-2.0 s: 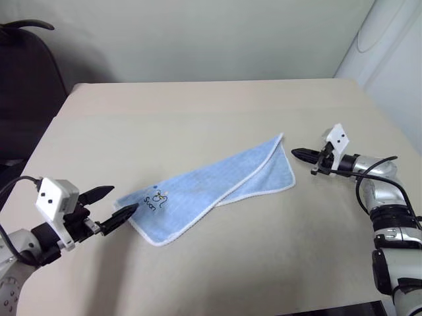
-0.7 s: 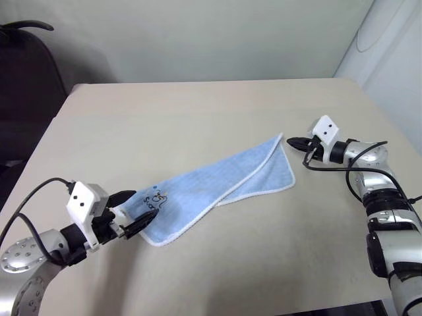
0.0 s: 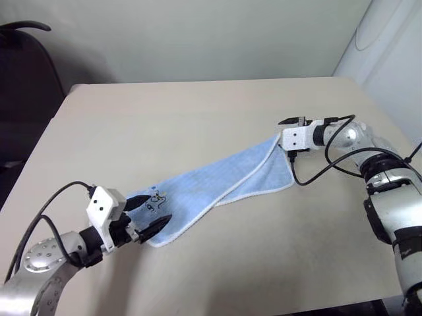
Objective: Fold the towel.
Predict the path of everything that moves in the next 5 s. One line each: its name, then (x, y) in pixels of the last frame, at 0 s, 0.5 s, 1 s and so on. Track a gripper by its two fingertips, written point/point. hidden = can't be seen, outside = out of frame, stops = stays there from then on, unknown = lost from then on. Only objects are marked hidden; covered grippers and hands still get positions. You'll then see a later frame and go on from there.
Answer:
light blue towel: (209, 188) (209, 188) (209, 188) (209, 188) (209, 188) (213, 185) (221, 180) (230, 124) (247, 94) (247, 148) (237, 182)
left gripper: (151, 196)/(172, 215) (150, 199)/(172, 220) (136, 199)/(151, 227) (152, 212)/(153, 248) (163, 224)/(160, 256) (164, 215)/(164, 230) (162, 197)/(164, 200) (152, 87)/(155, 90) (161, 103)/(164, 106) (166, 162)/(170, 164) (164, 189)/(167, 191)
right gripper: (278, 144)/(278, 124) (274, 144)/(272, 133) (271, 140)/(270, 136) (271, 139)/(270, 136) (272, 138)/(271, 135) (274, 138)/(273, 135) (279, 138)/(278, 135) (319, 96)/(319, 93) (351, 74)/(351, 70) (339, 125)/(339, 121) (317, 146)/(318, 142)

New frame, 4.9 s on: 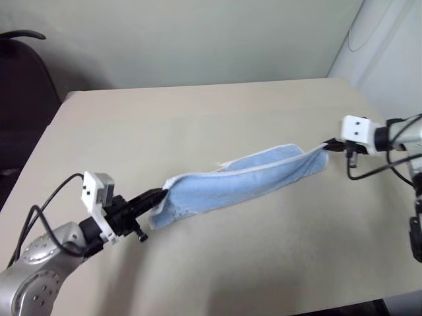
light blue towel: (239, 182) (231, 182) (227, 181) (227, 180) (226, 179) (226, 179) (225, 179) (225, 180) (255, 166) (242, 175) (239, 178)
left gripper: (164, 189)/(168, 191) (161, 188)/(165, 190) (143, 185)/(152, 186) (122, 179)/(141, 181) (101, 172)/(129, 176) (115, 163)/(145, 170) (134, 163)/(161, 174) (152, 164)/(178, 177) (157, 162)/(182, 176) (159, 163)/(184, 176) (160, 167)/(185, 180)
right gripper: (322, 147)/(324, 143) (294, 143)/(295, 138) (292, 141)/(296, 137) (296, 139)/(307, 135) (300, 138)/(318, 134) (298, 147)/(301, 146) (293, 148)/(296, 147) (288, 148)/(291, 149) (318, 124)/(320, 123) (274, 162)/(275, 159) (255, 191)/(257, 175)

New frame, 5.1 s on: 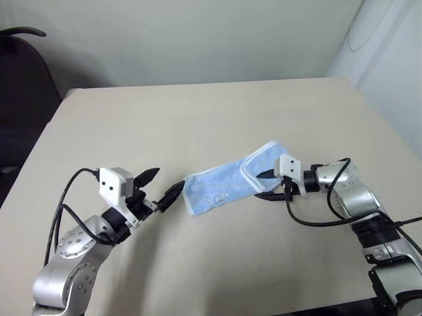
light blue towel: (240, 178) (240, 178) (240, 178) (241, 178) (228, 178) (215, 178) (232, 174) (243, 177) stops
left gripper: (160, 169)/(185, 180) (144, 182)/(166, 183) (175, 194)/(187, 196) (202, 201)/(206, 202) (181, 192)/(185, 193) (159, 183)/(163, 185) (205, 157)/(209, 159) (253, 177)/(257, 180) (238, 168)/(245, 172) (211, 161)/(220, 165) (205, 179)/(209, 182)
right gripper: (254, 196)/(256, 176) (260, 155)/(263, 151) (259, 144)/(262, 141) (258, 134)/(262, 132) (261, 133)/(264, 132) (263, 133)/(266, 131) (263, 130)/(266, 128) (273, 135)/(276, 134) (273, 136)/(276, 135) (257, 149)/(261, 148) (250, 171)/(255, 168)

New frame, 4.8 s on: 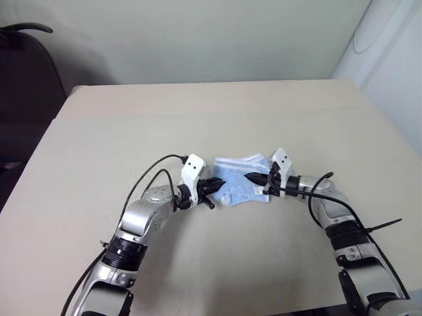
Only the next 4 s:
light blue towel: (242, 178) (241, 179) (239, 179) (236, 179) (242, 177) (313, 141) (334, 143) (332, 149) (328, 145)
left gripper: (222, 180)/(226, 182) (178, 179)/(182, 180) (158, 187)/(162, 188) (160, 193)/(164, 194) (165, 194)/(168, 195) (172, 187)/(176, 189) (176, 186)/(179, 187) (158, 174)/(162, 176) (124, 162)/(129, 164)
right gripper: (244, 175)/(247, 174) (259, 164)/(267, 160) (257, 167)/(269, 161) (246, 174)/(260, 167) (253, 171)/(259, 169) (325, 138)/(329, 138) (346, 139)/(350, 140) (328, 137)/(338, 135) (270, 132)/(289, 122)

